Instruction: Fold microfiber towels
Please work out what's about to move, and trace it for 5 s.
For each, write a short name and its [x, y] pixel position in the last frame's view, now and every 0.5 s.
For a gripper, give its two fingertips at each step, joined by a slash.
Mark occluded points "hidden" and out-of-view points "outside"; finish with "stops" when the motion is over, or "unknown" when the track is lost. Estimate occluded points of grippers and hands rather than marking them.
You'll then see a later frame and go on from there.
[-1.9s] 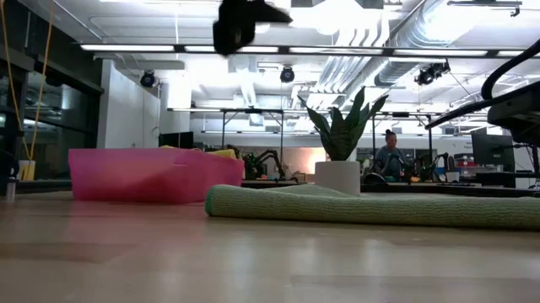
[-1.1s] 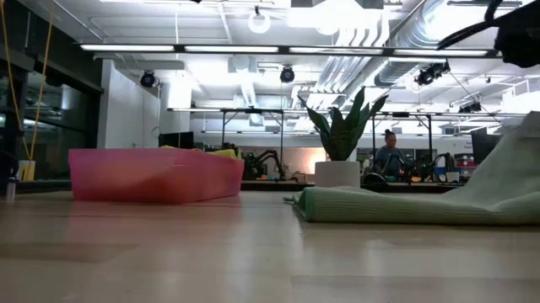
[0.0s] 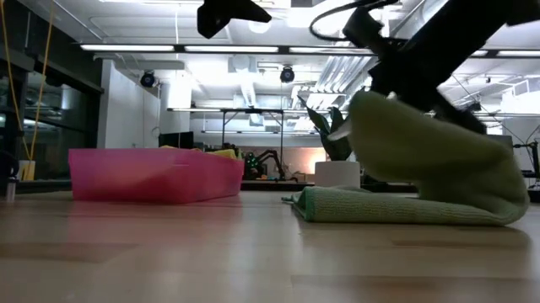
green microfiber towel: [426, 167] [419, 181] [417, 187] [415, 193] [413, 197] [421, 196] [452, 189] [481, 183] [472, 183] [466, 181] [466, 180]
robot's left gripper: [273, 4]/outside [274, 3]/outside [274, 5]/outside [274, 5]/outside [274, 5]/outside [274, 4]/outside [274, 5]/outside [273, 9]/outside [281, 58]/[293, 42] [282, 69]/[294, 53] [282, 69]/[294, 53]
robot's right gripper: [357, 132]/[357, 132] [341, 159]/[341, 159] [328, 150]/[337, 159] [393, 123]/[420, 141] [440, 178]/[477, 200] [433, 196]/[464, 213] [505, 180]/[506, 180] [504, 141]/[504, 141] [469, 151]/[469, 151] [428, 172]/[428, 172] [402, 151]/[427, 162]

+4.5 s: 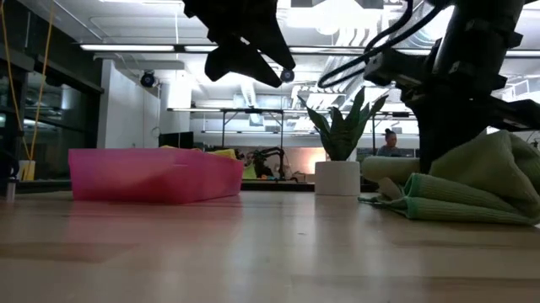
green microfiber towel: [466, 181] [466, 180] [466, 180] [466, 179] [466, 180] [440, 191] [428, 185] [426, 183] [419, 184] [416, 183] [415, 182]
robot's left gripper: [282, 69]/[294, 53] [282, 69]/[294, 53] [273, 7]/outside outside outside outside outside outside [272, 37]/[279, 16] [291, 77]/[306, 59] [320, 164]/[355, 132]
robot's right gripper: [428, 172]/[428, 172] [402, 151]/[427, 162] [465, 122]/[494, 130] [481, 137]/[513, 155] [520, 154]/[523, 156] [448, 179]/[449, 179] [442, 133]/[442, 134] [462, 169]/[462, 169] [417, 188]/[417, 188] [404, 166]/[404, 166] [440, 140]/[440, 140]

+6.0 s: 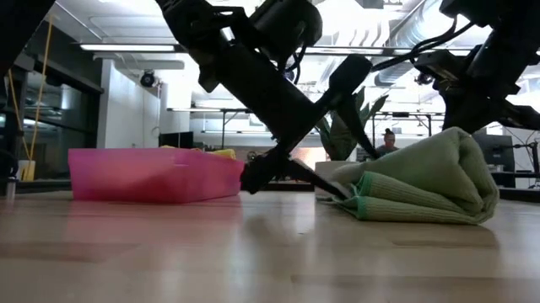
green microfiber towel: [420, 180] [420, 180] [418, 182] [397, 183] [292, 147] [240, 72] [221, 70] [201, 67] [187, 55] [181, 63] [167, 94]
robot's left gripper: [346, 174]/[377, 142] [333, 195]/[365, 167] [339, 195]/[357, 179] [342, 179]/[342, 178] [297, 98]/[297, 98] [237, 31]/[237, 31] [169, 36]/[169, 36] [175, 40]/[175, 40] outside [167, 22]/[167, 22] [160, 40]/[160, 40]
robot's right gripper: [442, 145]/[442, 145] [420, 157]/[420, 157] [396, 157]/[396, 157] [397, 154]/[397, 154] [398, 151]/[398, 151] [397, 147]/[397, 147] [396, 147]/[396, 147] [406, 154]/[406, 154] [414, 158]/[414, 158] [414, 159]/[414, 159] [408, 159]/[408, 159]

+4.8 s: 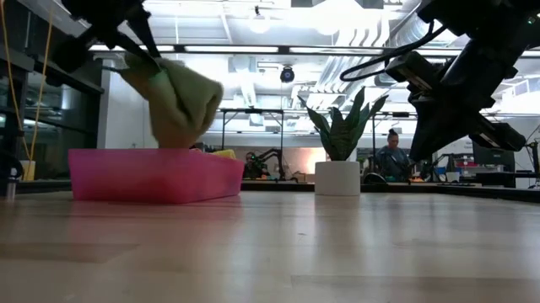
green microfiber towel: [175, 101] [156, 84] [164, 105] [168, 94] [170, 57] [170, 43] [182, 71] [186, 106] [172, 120] [162, 129] [162, 141]
robot's left gripper: [165, 53]/[165, 53] [149, 29]/[149, 29] [154, 62]/[155, 62] [162, 67]/[162, 67] outside outside [180, 41]/[180, 41] [196, 65]/[196, 65] [174, 89]/[174, 89] [165, 95]/[165, 95] [170, 129]/[170, 129]
robot's right gripper: [413, 159]/[413, 159] [404, 160]/[404, 160] [397, 156]/[397, 156] [393, 153]/[393, 153] [386, 145]/[386, 145] [373, 79]/[373, 79] [373, 72]/[373, 72] stops

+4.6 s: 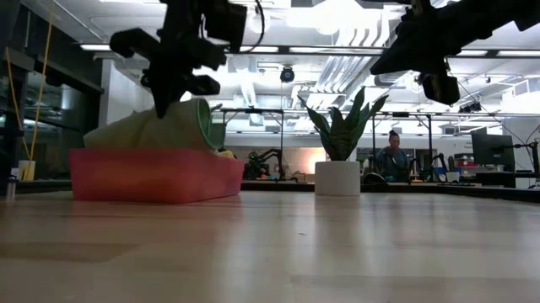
green microfiber towel: [160, 131] [163, 143] [180, 143] [185, 144] [183, 144] [181, 144] [179, 144] [179, 144] [186, 146] [191, 150] [190, 153]
robot's left gripper: [165, 103]/[165, 103] [171, 131]/[171, 131] [200, 130]/[199, 130] [208, 131]/[202, 131] [216, 120]/[203, 123] [232, 106]/[226, 110] [187, 73]/[187, 72] [124, 112]/[124, 112] [160, 120]/[160, 120] [163, 141]/[163, 141] [165, 146]/[165, 146]

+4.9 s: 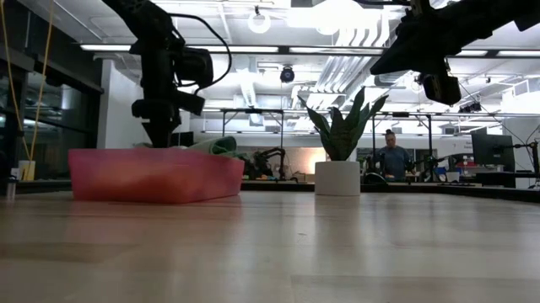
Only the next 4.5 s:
robot's left gripper: [165, 146]/[165, 146] [185, 112]/[185, 112] [183, 118]/[183, 118] [197, 143]/[197, 143] [210, 147]/[210, 147] [226, 138]/[226, 138] [226, 159]/[226, 159] [211, 105]/[211, 105] [160, 105]/[160, 105] [146, 130]/[146, 130]

